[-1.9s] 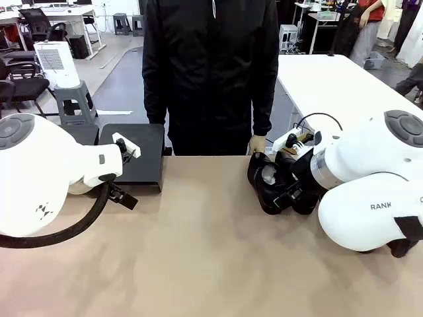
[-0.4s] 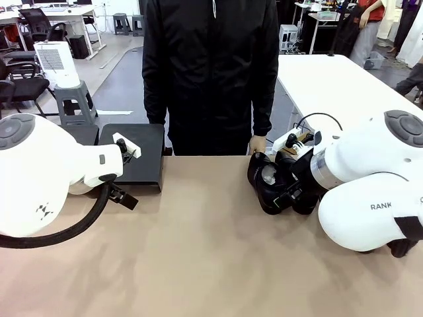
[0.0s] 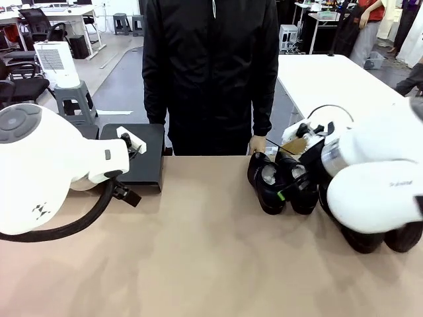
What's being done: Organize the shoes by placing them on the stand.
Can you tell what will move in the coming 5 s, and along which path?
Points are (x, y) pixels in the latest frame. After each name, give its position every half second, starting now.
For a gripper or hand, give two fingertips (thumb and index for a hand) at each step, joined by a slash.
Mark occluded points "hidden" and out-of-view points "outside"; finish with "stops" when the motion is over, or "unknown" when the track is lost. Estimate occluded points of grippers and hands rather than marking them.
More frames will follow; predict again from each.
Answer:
black leather shoe with strap: (352, 213) (352, 213) (352, 213) (352, 213) (352, 213) (341, 182) (314, 124) (261, 92) (248, 89) (231, 84) (226, 81)
brown wooden shoe brush: (165, 151) hidden hidden hidden (165, 133) (163, 138) (160, 145) hidden hidden (211, 75) (214, 73)
hand on the left: (163, 143)/(159, 152) (163, 143)/(159, 152) (163, 143)/(159, 152) (164, 138)/(159, 146) (164, 132)/(159, 141) (162, 134)/(157, 143) (158, 140)/(153, 149) (150, 139)/(145, 148) (155, 128)/(151, 137) (200, 82)/(194, 95) (220, 63)/(213, 76)
hand on the right: (251, 154)/(257, 158) (251, 154)/(257, 158) (251, 154)/(257, 158) (284, 175)/(306, 175) (318, 196)/(354, 193) (324, 171)/(357, 169) (307, 109)/(310, 125) (260, 80)/(248, 108) (249, 77)/(234, 99) (246, 71)/(230, 97) (246, 68)/(230, 95)
robot's left gripper: (136, 201)/(111, 184) (174, 189)/(146, 171) (185, 194)/(155, 177) (185, 192)/(155, 174) (165, 173)/(136, 159) (157, 174)/(130, 166) (102, 131)/(76, 127) (76, 122)/(50, 124) (39, 110)/(15, 117) stops
robot's right gripper: (305, 179)/(283, 194) (364, 156)/(344, 165) (383, 160)/(364, 168) stops

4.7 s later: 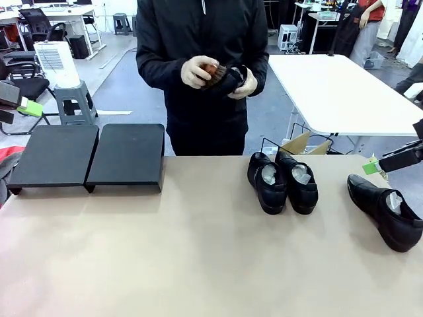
black leather shoe with strap: (225, 82) (227, 81) (229, 80) (231, 78) (230, 75) (227, 72) (228, 67) (227, 61) (231, 70) (235, 81) (235, 89)
brown wooden shoe brush: (211, 75) (215, 72) (219, 69) (222, 61) (219, 61) (216, 59) (215, 60) (211, 55) (209, 59) (211, 72) (218, 77)
hand on the left: (218, 64)/(211, 78) (222, 62)/(214, 75) (225, 59)/(218, 72) (229, 54)/(221, 66) (228, 53)/(219, 65) (224, 51)/(216, 65) (218, 51)/(213, 66) (214, 46)/(212, 57) (213, 49)/(215, 57) (216, 59)/(221, 69) (226, 64)/(232, 75)
hand on the right: (245, 69)/(229, 96) (246, 68)/(230, 95) (248, 68)/(232, 95) (250, 67)/(233, 92) (245, 66)/(236, 85) (242, 64)/(233, 82) (246, 63)/(235, 75) (242, 59)/(233, 73) (232, 60)/(235, 78) (234, 59)/(238, 84) (237, 59)/(238, 90)
robot's right gripper: (385, 160)/(366, 168) (378, 160)/(358, 169) (347, 141)/(328, 156) (356, 139)/(335, 153) (342, 134)/(310, 147) (333, 140)/(298, 150) (326, 145)/(292, 156) (315, 152)/(282, 158) (306, 165)/(277, 166) (302, 171)/(283, 170) (291, 174)/(272, 173)

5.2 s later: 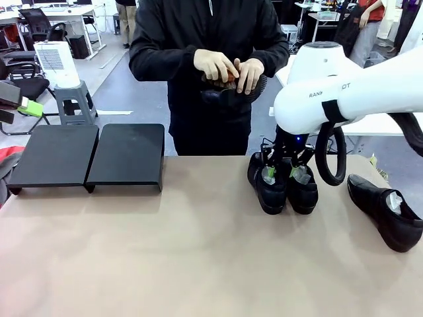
black leather shoe with strap: (267, 183) (267, 183) (267, 183) (267, 183) (266, 183) (266, 183) (264, 179) (267, 179) (220, 198) (195, 222) (192, 242)
black leather shoe with strap: (234, 92) (233, 94) (232, 94) (232, 91) (231, 85) (230, 78) (228, 77) (231, 80) (237, 73) (248, 71) (252, 72)
brown wooden shoe brush: (221, 78) (222, 84) (217, 94) (214, 92) (213, 84) (211, 75) (211, 69) (217, 62) (217, 59) (225, 58) (228, 56)
hand on the left: (231, 66)/(238, 77) (228, 72)/(235, 85) (222, 81)/(228, 94) (219, 80)/(222, 92) (216, 72)/(217, 83) (213, 64)/(212, 74) (213, 59)/(209, 71) (223, 52)/(216, 65) (225, 47)/(218, 60) (235, 46)/(228, 59) (236, 46)/(229, 60)
hand on the right: (237, 60)/(239, 92) (238, 66)/(241, 98) (237, 68)/(239, 100) (238, 69)/(237, 99) (239, 67)/(236, 94) (241, 66)/(235, 90) (243, 66)/(234, 89) (247, 68)/(237, 93) (249, 67)/(237, 89) (258, 69)/(241, 87) (258, 72)/(238, 87)
robot's right gripper: (289, 175)/(271, 175) (288, 181)/(270, 180) (285, 184)/(268, 184) (284, 185)/(269, 185) (280, 186)/(279, 186) (280, 186)/(279, 186) (278, 171)/(277, 171) (280, 180)/(279, 180) (235, 195)/(233, 195) (207, 225)/(206, 225) (207, 245)/(202, 244)

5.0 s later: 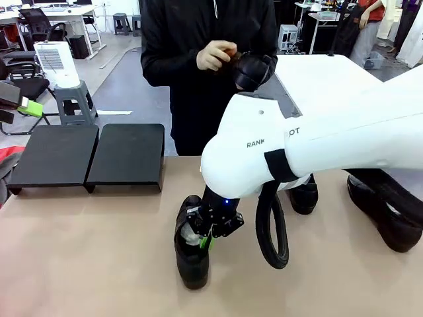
black leather shoe with strap: (252, 72) (244, 77) (250, 69) (251, 69) (258, 70) (260, 75) (255, 78) (258, 80) (260, 83) (272, 83) (271, 80)
brown wooden shoe brush: (228, 56) (224, 61) (229, 57) (230, 58) (232, 63) (234, 69) (238, 68) (236, 71) (244, 68) (234, 80) (235, 72)
hand on the left: (236, 46)/(229, 60) (229, 55)/(222, 67) (234, 46)/(229, 61) (239, 48)/(232, 62) (243, 52)/(235, 64) (249, 58)/(241, 68) (254, 56)/(246, 66) (253, 61)/(245, 70) (260, 56)/(252, 65) (249, 69)/(241, 79) (245, 65)/(240, 76)
hand on the right: (258, 72)/(238, 87) (250, 71)/(232, 92) (243, 63)/(225, 78) (243, 65)/(226, 80) (250, 63)/(249, 86) (252, 64)/(273, 83) (251, 64)/(276, 86) (253, 65)/(279, 89) (256, 67)/(280, 90) (260, 68)/(294, 92) (261, 67)/(275, 86)
robot's left gripper: (40, 112)/(14, 117) (40, 112)/(14, 117) (40, 112)/(14, 117) (40, 112)/(14, 117) (40, 112)/(14, 117) (40, 112)/(14, 117) (74, 131)/(43, 129) (86, 138)/(52, 134) (139, 175)/(96, 175) (186, 247)/(140, 247) (197, 248)/(151, 245)
robot's right gripper: (207, 245)/(202, 244) (217, 246)/(195, 243) (242, 238)/(204, 238) (239, 241)/(201, 240) (240, 241)/(202, 240) (328, 266)/(286, 268) (398, 254)/(352, 242) (407, 253)/(360, 239) outside/(394, 217) outside/(401, 217) outside/(401, 217)

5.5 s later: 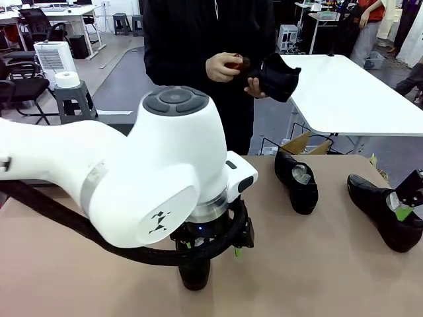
black leather shoe with strap: (193, 242) (193, 242) (193, 242) (193, 242) (193, 242) (195, 242) (170, 221) (142, 196) (113, 170) (84, 144) (73, 135)
black leather shoe with strap: (271, 77) (268, 77) (267, 78) (264, 81) (258, 85) (258, 84) (258, 80) (257, 79) (255, 79) (254, 79) (256, 85)
brown wooden shoe brush: (237, 63) (241, 68) (238, 65) (238, 68) (247, 68) (256, 65) (248, 65) (244, 71) (242, 80) (241, 89) (208, 97)
hand on the left: (242, 61)/(239, 72) (250, 60)/(243, 73) (251, 54)/(245, 64) (254, 55)/(247, 65) (264, 56)/(256, 66) (270, 52)/(261, 63) (256, 57)/(250, 70) (249, 64)/(246, 78) (246, 73)/(248, 87) (243, 82)/(250, 97) (209, 90)/(214, 105)
hand on the right: (263, 67)/(256, 79) (259, 66)/(252, 80) (259, 67)/(258, 87) (258, 65)/(280, 96) (255, 70)/(272, 94) (256, 70)/(273, 94) (253, 69)/(249, 87) (256, 72)/(243, 87) (261, 77)/(247, 92) (267, 82)/(252, 97) (263, 82)/(256, 101)
robot's left gripper: (237, 251)/(194, 244) (241, 249)/(201, 247) (236, 250)/(198, 247) (236, 249)/(201, 247) (222, 250)/(206, 249) (212, 250)/(210, 250) (203, 242)/(202, 242) (141, 198)/(139, 198) (145, 203)/(143, 203) (78, 144)/(77, 144) (76, 140)/(74, 139)

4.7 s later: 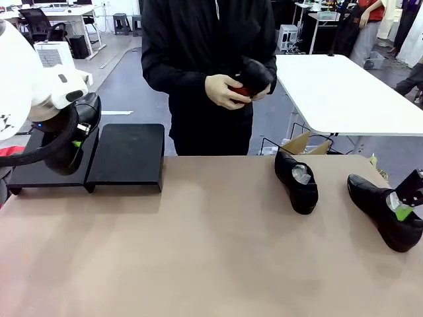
black leather shoe with strap: (72, 134) (74, 136) (56, 129) (33, 121) (29, 123) (36, 133) (36, 140) (35, 144) (36, 147) stops
black leather shoe with strap: (253, 79) (259, 89) (286, 113) (320, 141) (339, 171) (348, 202) (352, 215) stops
brown wooden shoe brush: (240, 93) (187, 100) (182, 105) (189, 109) (193, 110) (195, 110) (195, 113) (188, 115) (183, 115) (187, 116) (191, 113)
hand on the left: (242, 85)/(251, 100) (187, 94)/(190, 109) (182, 99)/(184, 114) (189, 103)/(190, 118) (193, 105)/(194, 119) (195, 104)/(195, 119) (194, 108)/(195, 123) (186, 110)/(190, 125) (181, 110)/(185, 125) (185, 111)/(188, 125) (189, 108)/(188, 123)
hand on the right: (269, 85)/(254, 99) (260, 80)/(258, 102) (281, 99)/(291, 114) (311, 125)/(331, 128) (329, 151)/(353, 152) (340, 179)/(363, 184) (294, 167)/(309, 170) (249, 147)/(257, 149) (243, 146)/(248, 150) (273, 154)/(284, 158) (358, 180)/(390, 182)
robot's left gripper: (78, 142)/(76, 142) (79, 143)/(77, 142) (70, 141)/(69, 141) (38, 126)/(36, 126) (39, 133)/(38, 132) (44, 143)/(43, 143) (43, 148)/(41, 148) (41, 152)/(39, 151) (42, 152)/(36, 151) (43, 144)/(19, 141) (43, 141)/(18, 138)

